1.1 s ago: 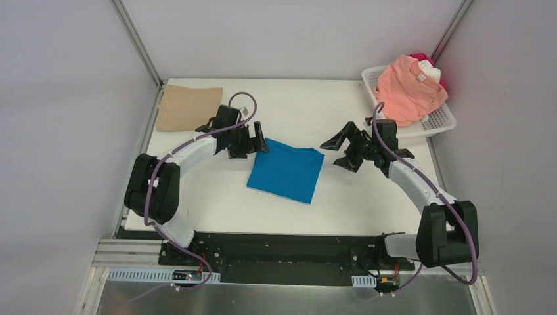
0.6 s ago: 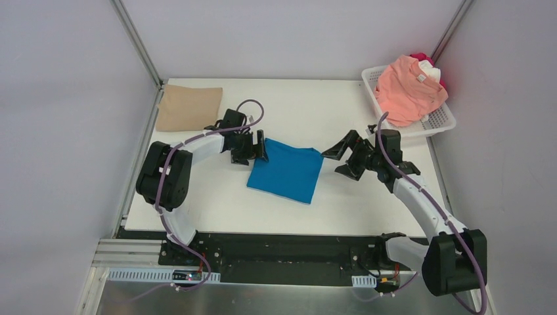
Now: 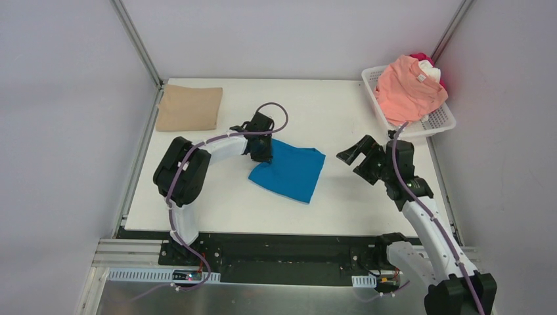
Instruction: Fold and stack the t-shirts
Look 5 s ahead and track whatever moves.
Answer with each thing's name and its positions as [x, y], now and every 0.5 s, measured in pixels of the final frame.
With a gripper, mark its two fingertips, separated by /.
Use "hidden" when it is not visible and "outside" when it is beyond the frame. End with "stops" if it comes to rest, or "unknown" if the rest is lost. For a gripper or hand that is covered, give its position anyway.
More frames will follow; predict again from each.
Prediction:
folded blue t-shirt: [287, 171] [269, 153] [247, 120] [218, 95] [213, 88] [207, 90] [197, 100] [190, 106] stops
robot's left gripper: [267, 162]/[268, 162] [250, 139]/[251, 139] [228, 97]/[229, 98] [210, 73]/[211, 73] [206, 64]/[207, 65] [202, 67]/[203, 67] [188, 79]/[189, 80] [180, 90]/[182, 90] [161, 82]/[185, 81] [191, 104]/[217, 96] [210, 171]/[234, 165]
robot's right gripper: [338, 155]/[354, 168] [348, 158]/[366, 171] [353, 158]/[371, 172] [353, 158]/[371, 172] [353, 159]/[372, 172] [353, 159]/[371, 172] [353, 158]/[372, 172] [353, 160]/[372, 174] [354, 159]/[372, 173] [359, 158]/[377, 173] [359, 162]/[377, 178]

